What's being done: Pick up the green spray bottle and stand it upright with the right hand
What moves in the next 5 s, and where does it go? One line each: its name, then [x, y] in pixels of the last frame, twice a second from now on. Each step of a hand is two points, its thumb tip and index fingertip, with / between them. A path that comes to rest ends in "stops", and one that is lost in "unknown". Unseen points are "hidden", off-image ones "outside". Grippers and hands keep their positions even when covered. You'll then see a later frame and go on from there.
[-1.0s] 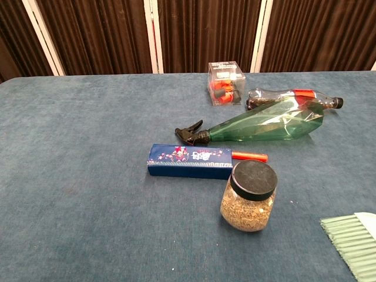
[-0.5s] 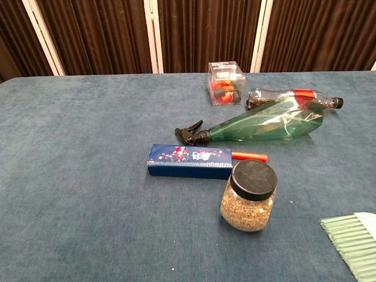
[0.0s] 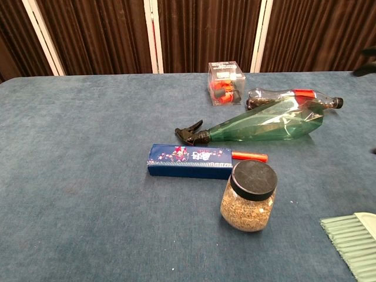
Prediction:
green spray bottle: [264, 123] [264, 123] [264, 123] [264, 123] [271, 122] [269, 111] [268, 74] [283, 47] [309, 63] [317, 77] [315, 91]
right robot hand: [372, 152]/[353, 73] [290, 152]/[270, 99] [254, 146]/[234, 103] [241, 149]/[224, 115] [246, 145]/[233, 118] [243, 127]/[233, 99] [244, 81]/[250, 49] [270, 35]/[295, 4] [310, 36]/[337, 7] [315, 64]/[341, 27] [312, 79]/[336, 47]

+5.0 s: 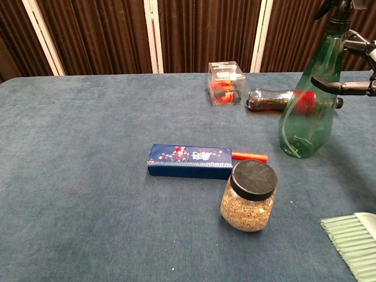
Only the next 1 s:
right robot hand: [312, 79]/[336, 47] [324, 72]/[349, 35] [339, 65]/[358, 13]

